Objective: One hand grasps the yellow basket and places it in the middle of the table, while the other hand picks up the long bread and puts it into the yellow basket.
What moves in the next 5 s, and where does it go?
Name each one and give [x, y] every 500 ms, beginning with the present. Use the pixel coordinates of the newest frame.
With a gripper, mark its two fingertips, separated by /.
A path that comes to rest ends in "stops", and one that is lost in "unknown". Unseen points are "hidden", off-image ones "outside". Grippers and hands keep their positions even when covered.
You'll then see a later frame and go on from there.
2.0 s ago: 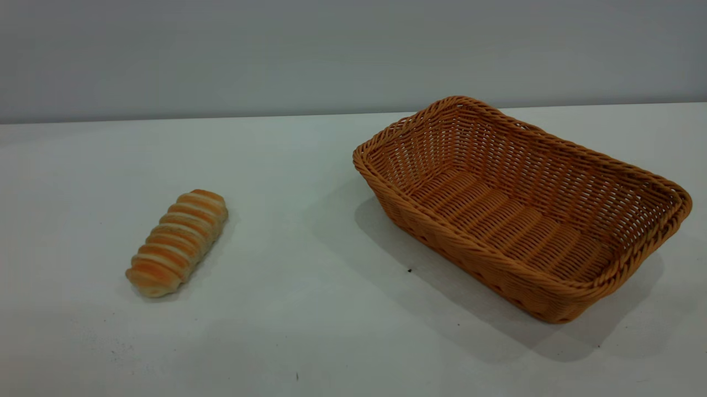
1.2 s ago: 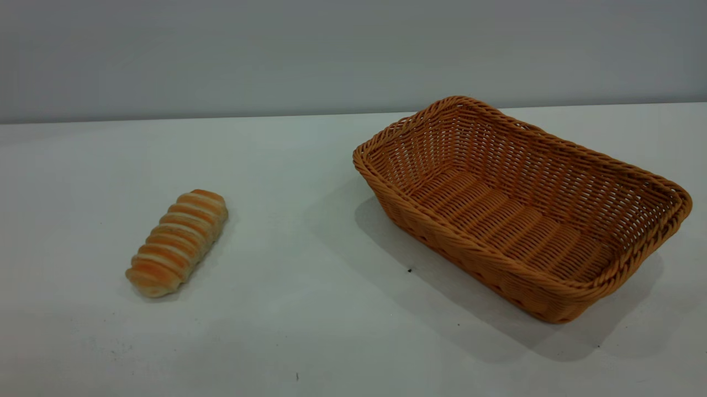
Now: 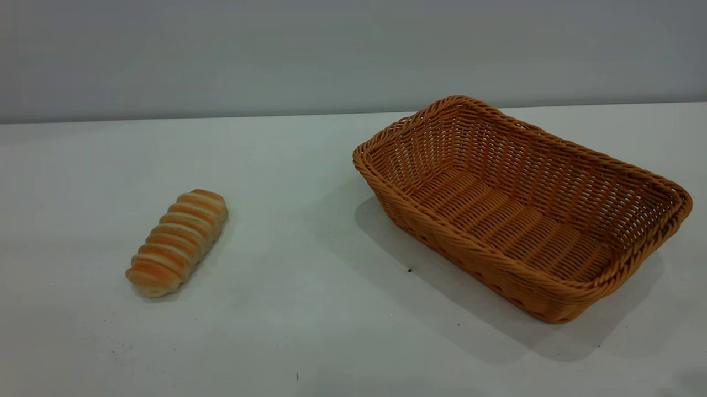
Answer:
yellow-brown wicker basket: [519, 212] [519, 212] [519, 212] [512, 215] [462, 230] [373, 246] [341, 256] stops
robot's left gripper: outside outside outside outside outside outside outside outside outside [25, 226]/[73, 215] [141, 231]/[169, 224]
robot's right gripper: outside [689, 192]/outside [626, 222]/[679, 253] [596, 260]/[620, 277] [575, 265]/[582, 269] [466, 245]/[473, 247] [458, 231]/[498, 243] [620, 150]/[669, 155] outside outside outside

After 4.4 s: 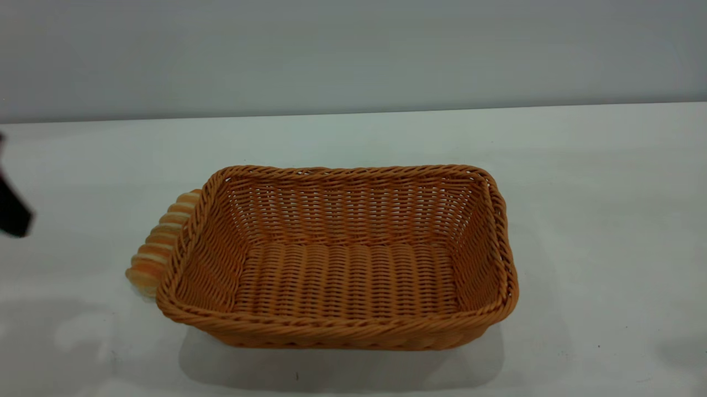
long striped bread: [178, 243] [178, 243] [179, 243] [162, 176] [256, 158] [296, 254] [297, 268] stops
robot's left gripper: outside/[30, 225] [118, 230]/[149, 223] [169, 257]/[193, 248] [160, 201]/[163, 200] [245, 140]/[247, 139] [225, 163]/[258, 152] outside outside outside outside outside

